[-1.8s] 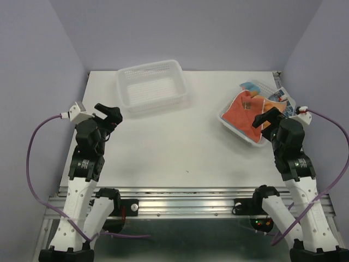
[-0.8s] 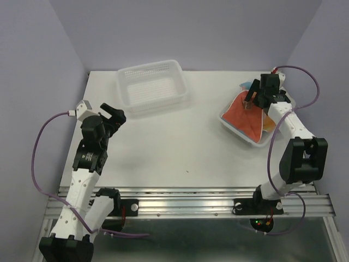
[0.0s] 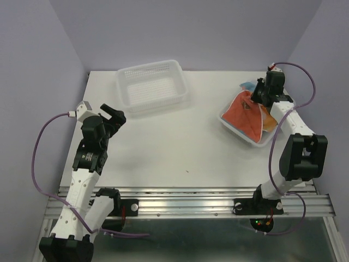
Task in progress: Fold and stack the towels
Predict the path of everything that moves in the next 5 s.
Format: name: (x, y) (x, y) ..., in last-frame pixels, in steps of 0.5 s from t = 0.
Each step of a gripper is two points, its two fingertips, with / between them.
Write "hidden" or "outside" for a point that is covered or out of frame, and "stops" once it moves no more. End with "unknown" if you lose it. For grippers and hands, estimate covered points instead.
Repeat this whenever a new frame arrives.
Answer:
red and brown bear towel: (245, 115) (245, 115) (245, 115) (245, 114) (220, 103) (199, 110) (191, 146) stops
robot's left gripper: (109, 124)/(122, 112) (109, 124)/(122, 113) (109, 125)/(122, 113) (109, 126)/(122, 114) (110, 124)/(123, 112) (108, 123)/(121, 112) (115, 129)/(127, 117) (148, 150)/(162, 143) (164, 173)/(176, 170) (174, 170)/(180, 169) (173, 171)/(180, 170)
robot's right gripper: (253, 95)/(254, 95) (266, 82)/(266, 82) (254, 87)/(272, 95) (254, 100)/(254, 100) (243, 63)/(243, 63) (184, 85)/(184, 85) (190, 109)/(195, 110) (190, 106)/(206, 109) (206, 136)/(223, 140) (213, 137)/(231, 142) (215, 136)/(232, 142)

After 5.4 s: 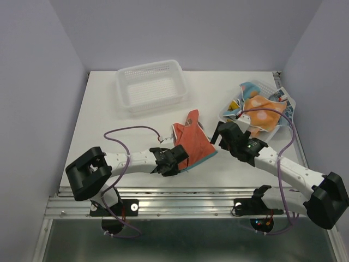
red and brown bear towel: (191, 145) (189, 147) (189, 148) (189, 147) (186, 144) (185, 144) (190, 153) (195, 153) (191, 143) (191, 142) (191, 140)
robot's left gripper: (174, 173)/(174, 173) (171, 177)/(171, 177) (170, 178)/(170, 178) (170, 174)/(170, 174) (173, 146)/(173, 146) (164, 118)/(164, 118) (169, 128)/(169, 128) (169, 116)/(169, 116) (162, 101)/(162, 101) (161, 98)/(161, 98) (162, 95)/(162, 95)
robot's right gripper: (215, 137)/(232, 143) (212, 149)/(229, 153) (210, 157)/(222, 158) (211, 157)/(211, 157) (212, 137)/(212, 137) (216, 111)/(216, 111) (219, 118)/(219, 118) (221, 110)/(221, 110) (216, 102)/(216, 102) (215, 97)/(215, 97) (214, 96)/(214, 96)

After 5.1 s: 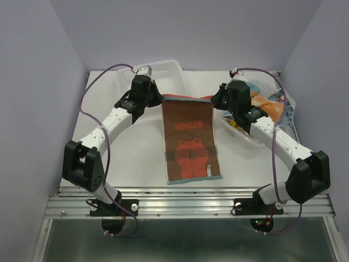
red and brown bear towel: (191, 140) (192, 150) (192, 154) (193, 156) (193, 156) (194, 157) (194, 157) (194, 157) (194, 157) (191, 154) (189, 152)
robot's left gripper: (162, 98)/(162, 98) (163, 132)/(163, 132) (166, 150)/(166, 150) (168, 162)/(168, 162) (165, 172)/(168, 171) (158, 169)/(172, 167) (151, 145)/(164, 141) (161, 136)/(167, 134) (166, 134)/(166, 134) (165, 127)/(165, 127) (163, 126)/(163, 126)
robot's right gripper: (213, 98)/(213, 98) (215, 130)/(215, 130) (218, 146)/(218, 146) (219, 161)/(219, 161) (219, 171)/(221, 172) (214, 168)/(229, 173) (208, 142)/(224, 145) (208, 133)/(219, 134) (209, 132)/(214, 132) (212, 130)/(212, 130) (209, 125)/(210, 125)

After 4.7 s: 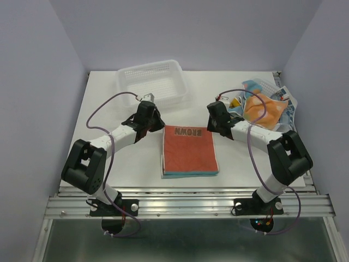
red and brown bear towel: (189, 152) (189, 152) (189, 152) (189, 152) (189, 153) (189, 157) (189, 162) stops
robot's left gripper: (164, 124)/(164, 124) (163, 126)/(163, 126) (163, 126)/(163, 126) (163, 126)/(163, 126) (163, 128)/(163, 128) (160, 142)/(160, 142) (165, 156)/(165, 156) (161, 168)/(161, 168) (153, 174)/(167, 170) (159, 168)/(170, 166) (165, 164)/(170, 163)
robot's right gripper: (211, 126)/(211, 126) (207, 122)/(210, 122) (206, 124)/(211, 125) (208, 128)/(213, 129) (210, 128)/(210, 128) (211, 137)/(211, 137) (212, 150)/(212, 150) (213, 162)/(213, 162) (208, 164)/(224, 166) (210, 156)/(226, 158) (211, 155)/(227, 157)

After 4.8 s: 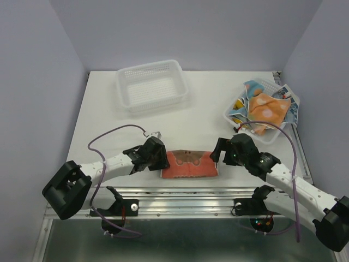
red and brown bear towel: (189, 164) (190, 159) (191, 147) (189, 120) (179, 94) (176, 86) (162, 87) (156, 89) (155, 90) stops
robot's left gripper: (162, 166)/(169, 165) (170, 160)/(170, 160) (173, 133)/(173, 133) (175, 103)/(175, 103) (168, 71)/(168, 71) (168, 65)/(168, 65) (145, 75)/(145, 75) (143, 80)/(143, 80) (140, 91)/(140, 91) (139, 95)/(139, 95) (132, 97)/(146, 89)
robot's right gripper: (211, 156)/(227, 158) (212, 154)/(228, 156) (215, 149)/(232, 150) (216, 147)/(233, 148) (217, 146)/(233, 148) (218, 145)/(235, 147) stops

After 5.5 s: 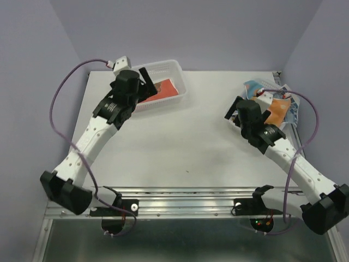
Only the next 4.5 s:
orange polka-dot towel: (268, 110) (266, 112) (262, 109) (225, 103) (186, 127) (179, 149) (181, 150) (181, 150) (179, 149) (176, 149)
robot's left gripper: (135, 93)/(153, 85) (131, 126)/(148, 118) (133, 124)/(149, 116) (134, 125)/(149, 117) (125, 140)/(139, 129) (127, 154)/(141, 143) (137, 156)/(150, 146) (147, 151)/(147, 151) (155, 146)/(155, 146) (184, 166)/(186, 166)
robot's right gripper: (232, 111)/(250, 119) (250, 99)/(265, 107) (259, 97)/(259, 97) (232, 74)/(232, 74) (193, 101)/(193, 101) (216, 139)/(234, 142) (198, 148)/(216, 147) (195, 147)/(213, 146) (194, 150)/(210, 151) (180, 124)/(193, 125)

